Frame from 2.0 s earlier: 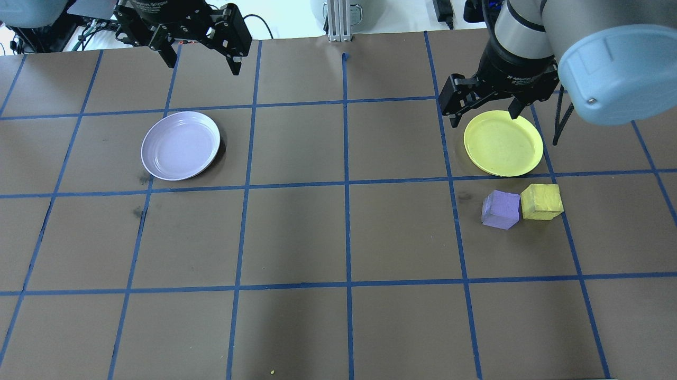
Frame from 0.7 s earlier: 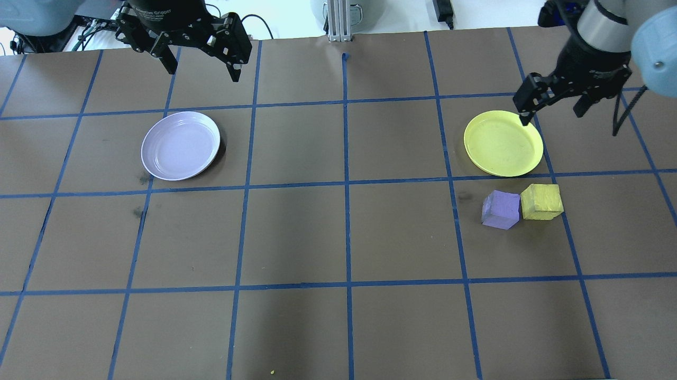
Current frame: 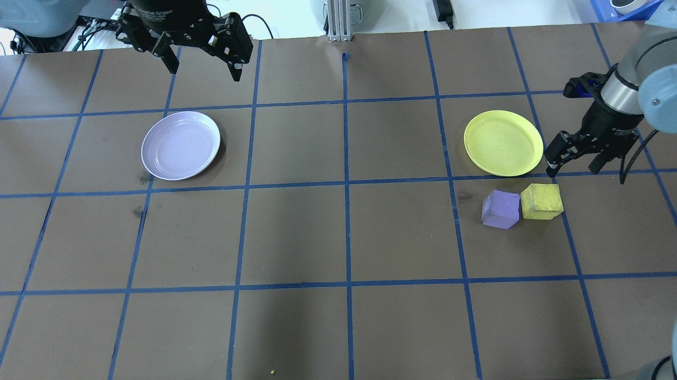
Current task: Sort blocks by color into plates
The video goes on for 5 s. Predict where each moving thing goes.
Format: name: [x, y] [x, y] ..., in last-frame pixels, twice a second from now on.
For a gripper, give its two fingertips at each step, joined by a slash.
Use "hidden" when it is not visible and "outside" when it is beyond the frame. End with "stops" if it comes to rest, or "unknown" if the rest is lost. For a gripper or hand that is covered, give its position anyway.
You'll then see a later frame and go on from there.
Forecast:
yellow block: [542, 202] [542, 202] [542, 202] [544, 202] [546, 199] [553, 189] [539, 154] [517, 131] [510, 131] [502, 134] [500, 134]
robot's right gripper: [552, 175]/[592, 172] [536, 187]/[576, 189] [531, 193]/[569, 192] [532, 197]/[569, 195] [547, 202]/[547, 202] [552, 190]/[552, 190] [544, 140]/[544, 140] [503, 129]/[524, 125] [495, 128]/[531, 122] [500, 149]/[540, 147] [490, 196]/[532, 199]

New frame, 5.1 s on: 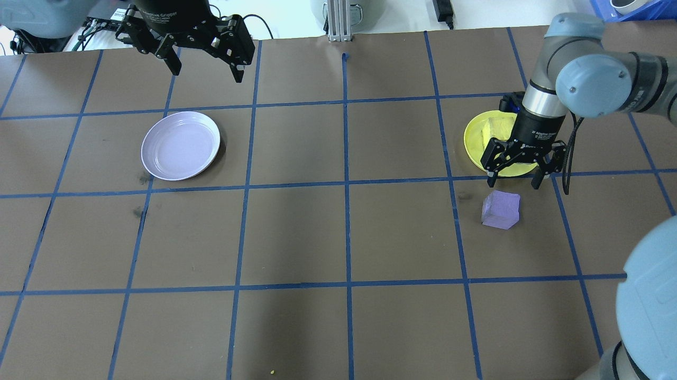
purple block: [501, 209] [501, 209] [502, 209] [504, 206] [472, 187] [382, 169] [321, 187] [297, 202] stops
robot's left gripper: [180, 71]/[238, 77] [179, 70]/[237, 77] [179, 70]/[237, 77] [180, 73]/[238, 80] [181, 75]/[238, 81] [179, 74]/[236, 81] [178, 74]/[235, 81] [178, 74]/[235, 81] [179, 75]/[236, 82] [187, 78]/[241, 88] [212, 107]/[257, 124]
robot's right gripper: [490, 200]/[532, 203] [489, 214]/[531, 218] [505, 218]/[506, 219] [502, 209]/[502, 209] [469, 182]/[469, 182] [373, 170]/[373, 170] [305, 192]/[317, 197] [280, 196]/[317, 212] [286, 181]/[323, 197] [354, 149]/[398, 159] [432, 132]/[482, 135]

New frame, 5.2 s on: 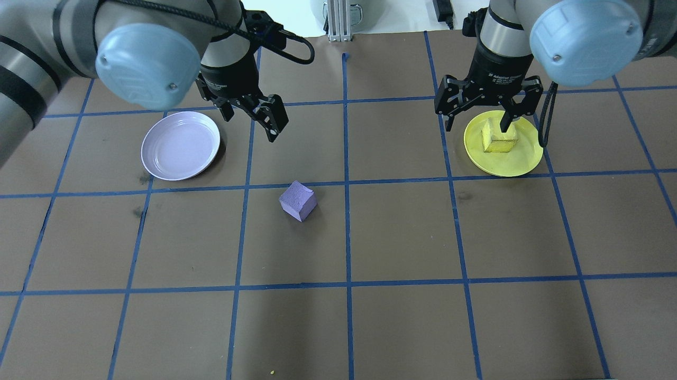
purple block: [298, 201] [298, 201] [298, 201] [298, 201] [298, 201] [298, 201] [298, 201] [298, 201] [299, 201] [295, 197] [242, 164]
robot's left gripper: [229, 117]/[271, 136] [259, 147]/[296, 165] [271, 168]/[307, 184] [279, 184]/[313, 201] [282, 188]/[315, 206] [287, 182]/[318, 200] [285, 189]/[316, 207] [290, 194]/[313, 208] [298, 197]/[305, 202] [290, 188]/[300, 195] [248, 157]/[253, 159]
robot's right gripper: [448, 129]/[499, 130] [455, 93]/[507, 91] [463, 113]/[517, 110] [464, 121]/[518, 117] stops

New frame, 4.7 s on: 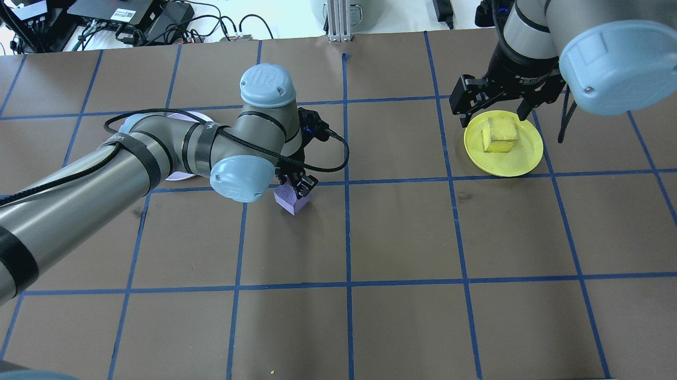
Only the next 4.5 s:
purple block: [292, 194] [209, 144] [152, 121] [150, 129] [155, 128] [169, 138] [171, 142] stops
robot's left gripper: [284, 184]/[291, 189] [214, 133]/[219, 135] [142, 116]/[148, 116] [147, 124]/[153, 124] [158, 124]/[164, 124] [150, 132]/[183, 132] [145, 124]/[180, 126] [126, 83]/[171, 87] [119, 87]/[177, 85] [110, 89]/[172, 86]

